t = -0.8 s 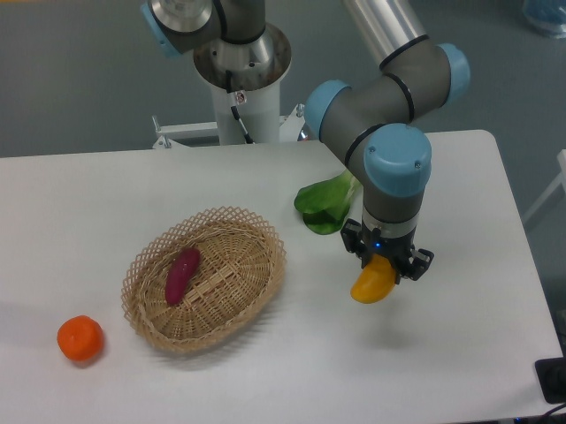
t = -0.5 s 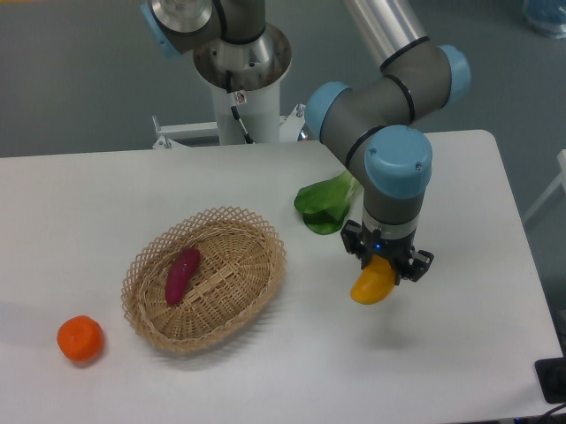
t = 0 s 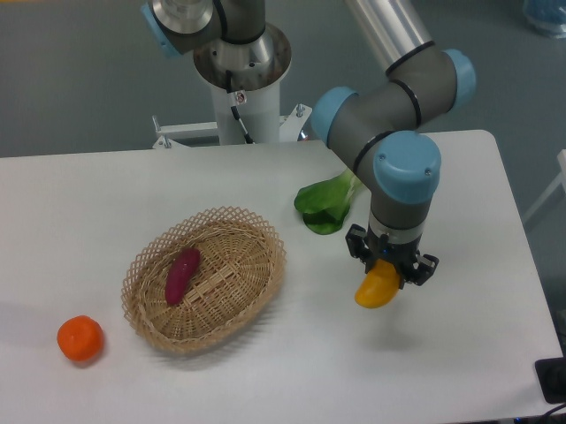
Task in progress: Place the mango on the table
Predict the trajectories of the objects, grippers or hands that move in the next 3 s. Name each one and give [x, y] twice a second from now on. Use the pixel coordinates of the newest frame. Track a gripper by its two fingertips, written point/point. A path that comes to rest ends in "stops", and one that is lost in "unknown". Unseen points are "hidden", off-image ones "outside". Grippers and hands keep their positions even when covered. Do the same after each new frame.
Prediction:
yellow mango: [378, 283] [386, 303] [367, 309] [360, 317] stops
gripper: [395, 281]/[376, 273] [402, 303]/[385, 296] [382, 308]/[363, 299] [377, 318]/[349, 304] [389, 320]/[344, 298] [418, 312]/[370, 291] [432, 291]/[386, 265]

